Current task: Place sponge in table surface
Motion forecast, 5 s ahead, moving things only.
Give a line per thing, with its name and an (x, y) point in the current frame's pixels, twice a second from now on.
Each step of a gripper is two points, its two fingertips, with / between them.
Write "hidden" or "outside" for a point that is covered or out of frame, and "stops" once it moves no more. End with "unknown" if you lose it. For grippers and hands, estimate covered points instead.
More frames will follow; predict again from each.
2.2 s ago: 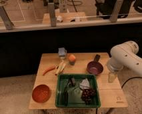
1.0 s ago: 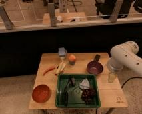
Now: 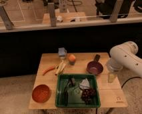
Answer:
robot's right gripper: (109, 83)/(105, 67) (101, 76)/(97, 61) (98, 74)/(95, 60) (98, 74)/(94, 60) (92, 71)/(85, 58) (81, 64)/(74, 52) (79, 62)/(73, 50) (79, 62)/(73, 50) (78, 62)/(72, 50) (76, 60)/(69, 48) (74, 59)/(67, 48)

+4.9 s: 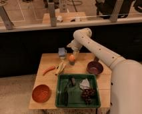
robot's right gripper: (74, 59)/(67, 48) (72, 58)/(65, 48) (69, 58)/(61, 48) (68, 59)/(60, 49) (67, 60)/(59, 49) (66, 60)/(58, 50) (65, 61)/(57, 51) (63, 59)/(58, 53) (61, 57)/(61, 56) (63, 56)/(62, 55) (65, 57)/(61, 52)

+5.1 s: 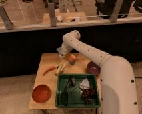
robot's right gripper: (65, 57)/(61, 51) (67, 59)/(59, 49) (66, 59)/(59, 49) (65, 60)/(57, 49) (64, 60)/(57, 49) (64, 60)/(57, 49) (66, 58)/(59, 47) (68, 56)/(61, 46) (68, 57)/(61, 46) (66, 55)/(63, 50) (64, 52)/(63, 52)

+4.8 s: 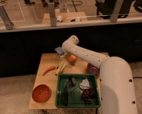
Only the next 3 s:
blue sponge: (59, 51) (60, 50) (68, 51) (76, 51) (80, 54) (82, 56) (82, 56)
robot's right gripper: (64, 53)/(63, 51) (64, 52)/(63, 51) (71, 54)/(71, 53) (80, 55)/(80, 54) (84, 57)/(84, 56) (85, 59)/(85, 59) (85, 60)/(85, 59)

